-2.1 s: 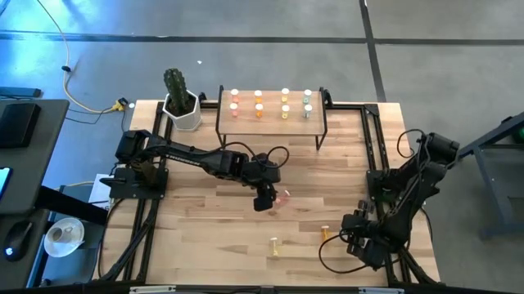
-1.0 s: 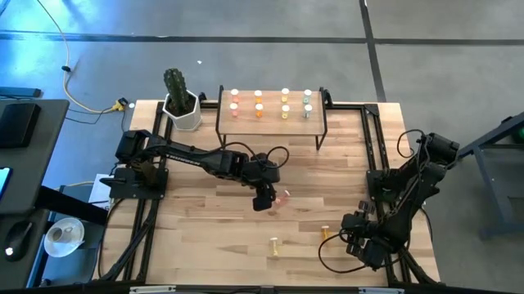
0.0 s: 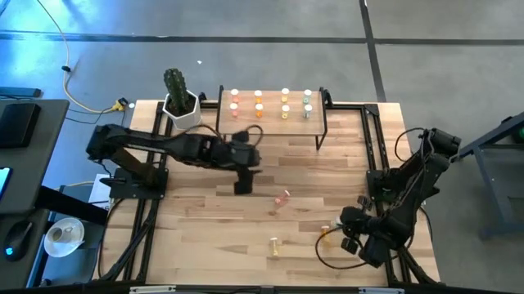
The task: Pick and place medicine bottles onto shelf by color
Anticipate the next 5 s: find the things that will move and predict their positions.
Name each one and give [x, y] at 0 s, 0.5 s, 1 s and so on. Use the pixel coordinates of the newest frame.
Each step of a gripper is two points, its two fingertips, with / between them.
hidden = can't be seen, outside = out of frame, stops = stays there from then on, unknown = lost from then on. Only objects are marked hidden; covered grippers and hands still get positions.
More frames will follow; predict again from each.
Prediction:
green medicine bottle: [337, 225] [326, 183] [322, 139] [318, 126] hidden hidden hidden hidden hidden hidden [307, 126]
robot's left gripper: [262, 160]/[263, 170] [250, 150]/[251, 161] [248, 147]/[248, 158] [247, 148]/[248, 159] [246, 148]/[247, 159] [247, 148]/[247, 159] [246, 148]/[247, 159] [246, 148]/[247, 159] [246, 148]/[247, 159] [243, 150]/[245, 160] [243, 164]/[245, 174]
robot's right gripper: [337, 223]/[339, 218] [326, 180]/[330, 175] [322, 135]/[326, 129] [316, 124]/[319, 119] [309, 126]/[311, 121] [306, 127]/[309, 122] [306, 126]/[309, 121] [305, 128]/[309, 121] [305, 123]/[309, 116] [306, 116]/[310, 108] [316, 139]/[320, 131]

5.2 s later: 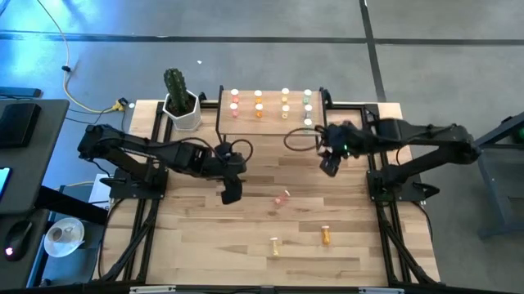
pink medicine bottle: [281, 199] [281, 199] [281, 199] [281, 199] [281, 199] [281, 199] [281, 199] [282, 198] hidden [307, 182] [310, 179]
robot's left gripper: [243, 169]/[245, 179] [255, 180]/[257, 189] [271, 191]/[272, 201] [278, 194]/[280, 204] [279, 191]/[281, 200] [279, 195]/[281, 203] [278, 193]/[280, 202] [279, 194]/[280, 197] [292, 188]/[292, 192] [305, 181]/[305, 186] [310, 178]/[310, 184]
robot's right gripper: [318, 154]/[322, 147] [324, 175]/[329, 169] [322, 172]/[328, 166] [321, 170]/[327, 164] [320, 170]/[326, 164] [319, 169]/[326, 163] [319, 169]/[325, 163] [319, 169]/[325, 163] [307, 178]/[311, 169] [309, 182]/[311, 172] [319, 181]/[319, 170]

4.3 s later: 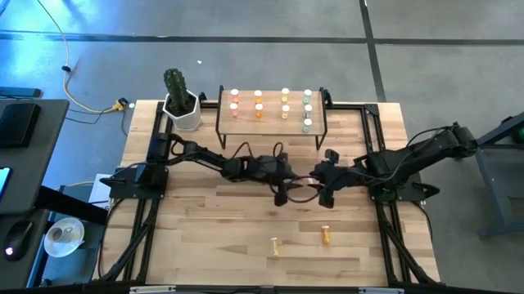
robot's left gripper: [302, 181]/[302, 186] [309, 179]/[308, 184] [312, 177]/[311, 183] [313, 176]/[312, 182] [313, 175]/[312, 181] [313, 173]/[313, 180] [312, 175]/[311, 185] [306, 175]/[304, 186] [301, 179]/[299, 190] stops
robot's right gripper: [307, 185]/[309, 175] [315, 183]/[315, 173] [319, 181]/[319, 170] [316, 179]/[317, 168] [314, 180]/[315, 170] [314, 178]/[314, 172] [317, 181]/[318, 175] [318, 185]/[319, 180] [310, 190]/[311, 185] [300, 187]/[300, 182] [299, 187]/[300, 182]

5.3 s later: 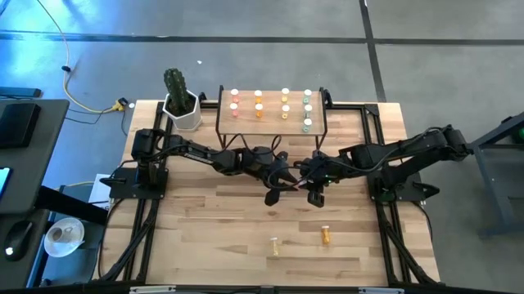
pink medicine bottle: [298, 184] [301, 177] [304, 171] [306, 162] [306, 159] [305, 159] [305, 155] [305, 154] [305, 154] [301, 161] [296, 170]
robot's left gripper: [299, 184]/[298, 190] [299, 184]/[298, 189] [302, 177]/[302, 182] [310, 161]/[310, 167] [310, 160]/[310, 166] [310, 158]/[310, 164] [310, 153]/[310, 160] [310, 153]/[310, 159] [310, 153]/[310, 160] [310, 160]/[309, 172] [291, 165]/[289, 177]
robot's right gripper: [299, 187]/[300, 182] [298, 187]/[299, 179] [299, 179]/[300, 167] [316, 162]/[317, 149] [305, 164]/[307, 151] [300, 164]/[302, 151] [303, 159]/[305, 149] [303, 158]/[304, 150] [303, 156]/[304, 151] [306, 158]/[307, 153] [308, 169]/[309, 164]

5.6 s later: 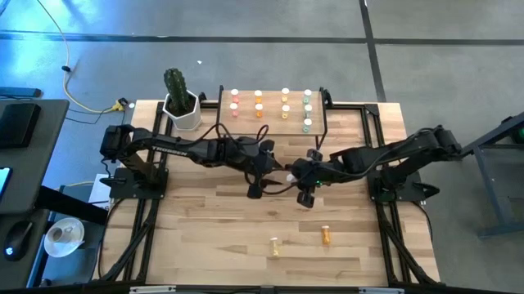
pink medicine bottle: [290, 180] [286, 180] [284, 180] [284, 180] [284, 180] [283, 180] [282, 179] [270, 167] [249, 135] [236, 119] [231, 116]
robot's left gripper: [285, 171]/[282, 184] [286, 174]/[283, 187] [286, 172]/[284, 185] [286, 177]/[284, 186] [286, 178]/[285, 184] [286, 178]/[285, 184] [286, 177]/[284, 184] [282, 168]/[281, 174] [254, 130]/[256, 136] [234, 111]/[236, 116] [230, 116]/[232, 121]
robot's right gripper: [292, 183]/[293, 178] [286, 186]/[287, 181] [284, 186]/[285, 181] [284, 186]/[285, 181] [284, 186]/[285, 181] [284, 186]/[285, 181] [286, 188]/[287, 177] [295, 176]/[297, 165] [300, 166]/[303, 155] stops

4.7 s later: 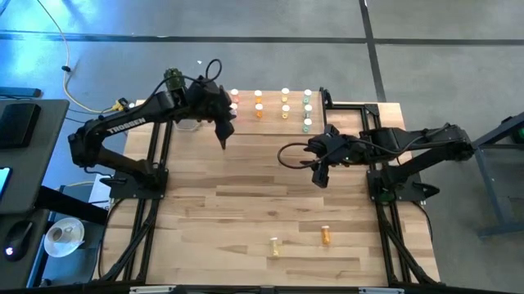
robot's left gripper: [233, 110]/[235, 116] [229, 115]/[231, 120] [230, 116]/[233, 121] [233, 118]/[235, 123] [232, 117]/[235, 122] [232, 117]/[235, 122] [231, 116]/[235, 124] [233, 108]/[237, 116] [229, 115]/[233, 124] [241, 147]/[244, 157] [251, 170]/[252, 180]
robot's right gripper: [300, 162]/[303, 151] [300, 162]/[303, 151] [300, 162]/[303, 151] [300, 162]/[303, 151] [301, 162]/[304, 151] [301, 162]/[304, 151] [301, 162]/[304, 151] [301, 162]/[304, 151] [306, 170]/[311, 161] [317, 192]/[323, 185] [322, 216]/[329, 211]

